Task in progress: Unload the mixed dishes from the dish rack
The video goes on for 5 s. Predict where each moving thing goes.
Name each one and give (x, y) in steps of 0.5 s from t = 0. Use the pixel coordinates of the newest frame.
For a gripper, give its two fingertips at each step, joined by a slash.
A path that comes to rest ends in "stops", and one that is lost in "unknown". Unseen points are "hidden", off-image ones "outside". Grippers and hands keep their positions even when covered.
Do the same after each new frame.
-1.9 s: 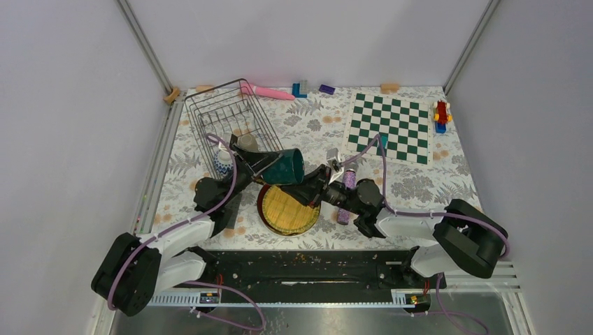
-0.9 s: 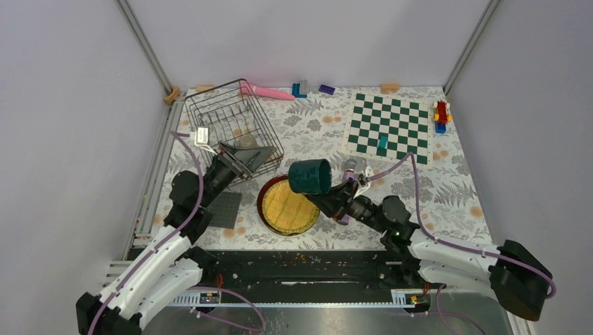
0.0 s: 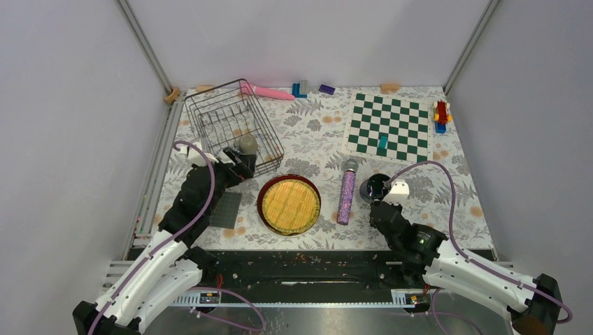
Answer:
robot's left gripper: (232, 163)/(254, 155) (231, 165)/(255, 157) (231, 164)/(255, 155) (231, 165)/(255, 156) (231, 162)/(255, 153) (227, 140)/(252, 130) (235, 141)/(258, 130) (237, 143)/(259, 132) (238, 146)/(258, 137) stops
robot's right gripper: (372, 206)/(377, 206) (375, 211)/(379, 212) (373, 215)/(377, 215) (370, 216)/(376, 216) (360, 211)/(385, 214) (365, 202)/(390, 207) stops

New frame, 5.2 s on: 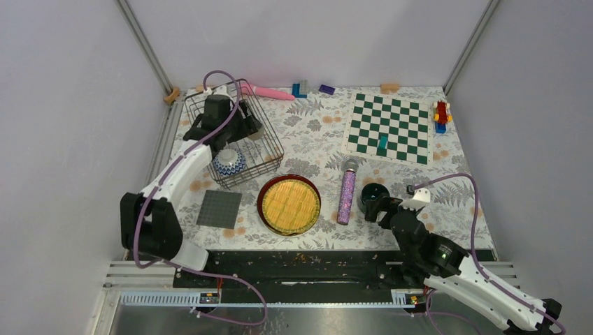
small beige cup: (254, 131) (310, 158) (311, 183) (312, 200) (314, 197) (317, 196) (320, 198) (331, 195) (343, 193) (366, 192) hidden
robot's left gripper: (246, 132)/(261, 125) (307, 153)/(311, 160) (315, 192)/(306, 209) (319, 191)/(307, 209) (320, 191)/(308, 209) (324, 189)/(311, 206) (326, 192)/(314, 209) (329, 182)/(311, 208) (320, 141)/(314, 149) (300, 113)/(319, 111) (246, 144)/(273, 139)
robot's right gripper: (367, 201)/(392, 205) (349, 198)/(371, 197) (340, 199)/(350, 189) (321, 200)/(326, 192) (333, 200)/(336, 189) (323, 203)/(328, 191) (316, 195)/(319, 189) (322, 193)/(322, 192) (348, 193)/(348, 193) (366, 193)/(367, 193) (405, 198)/(406, 199)

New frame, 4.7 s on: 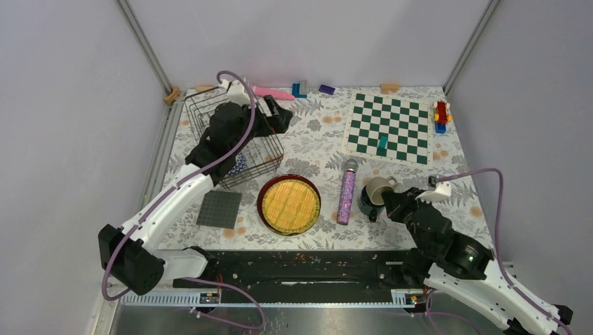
small beige cup: (379, 191) hidden (404, 194) (402, 186) stops
blue patterned bowl with red interior: (228, 162) hidden hidden hidden hidden hidden hidden (231, 162) (232, 161) (243, 161) (249, 163)
robot's left gripper: (267, 115)/(292, 113) (237, 150)/(264, 144) (232, 151)/(259, 144) (226, 152)/(254, 145) (225, 157)/(252, 150) (223, 157)/(251, 149) (219, 158)/(245, 147) (217, 155)/(241, 143) (220, 156)/(243, 144) (230, 154)/(249, 145) (238, 159)/(255, 153)
robot's right gripper: (385, 192)/(386, 192) (413, 206)/(414, 207) (414, 195)/(415, 196) (407, 194)/(407, 195) (405, 193)/(406, 194) (402, 192)/(408, 195) (402, 184)/(416, 194) (405, 182)/(427, 200) (401, 179)/(422, 197) stops

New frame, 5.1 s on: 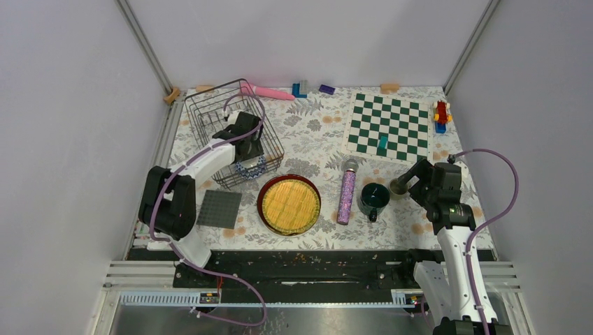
blue patterned bowl with red interior: (249, 164) (251, 164) (251, 165) (251, 165) (249, 161) (243, 152) (244, 147) (248, 145) (253, 145) (258, 146) (262, 149)
robot's left gripper: (239, 158)/(255, 153) (242, 158)/(255, 154) (243, 158)/(256, 154) (242, 159)/(254, 156) (239, 154)/(251, 150) (230, 147)/(242, 141) (225, 141)/(236, 135) (230, 142)/(241, 136) (235, 143)/(246, 137) (239, 139)/(249, 134) (237, 141)/(255, 131)
robot's right gripper: (400, 178)/(420, 195) (400, 177)/(420, 195) (400, 177)/(420, 195) (400, 177)/(420, 195) (399, 177)/(419, 194) (375, 168)/(392, 179) (307, 154)/(321, 155) (273, 128)/(284, 130) (262, 131)/(268, 138) (257, 133)/(257, 137) (257, 144)/(257, 145)

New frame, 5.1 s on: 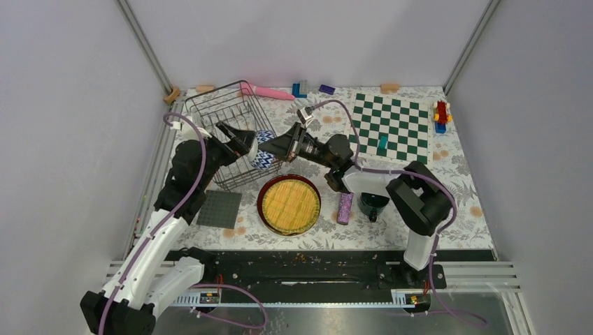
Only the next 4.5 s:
blue patterned bowl with red interior: (262, 150) hidden hidden hidden hidden (407, 226) (405, 224) stops
robot's left gripper: (234, 143)/(253, 131) (216, 152)/(237, 139) (220, 159)/(243, 146) stops
robot's right gripper: (259, 146)/(259, 146) (294, 161)/(295, 161) (365, 180)/(367, 180) (406, 192)/(408, 193) (401, 212)/(403, 213) (392, 218)/(394, 219) (386, 217)/(393, 221) (386, 211)/(398, 217) (394, 192)/(417, 206) (399, 191)/(422, 205)

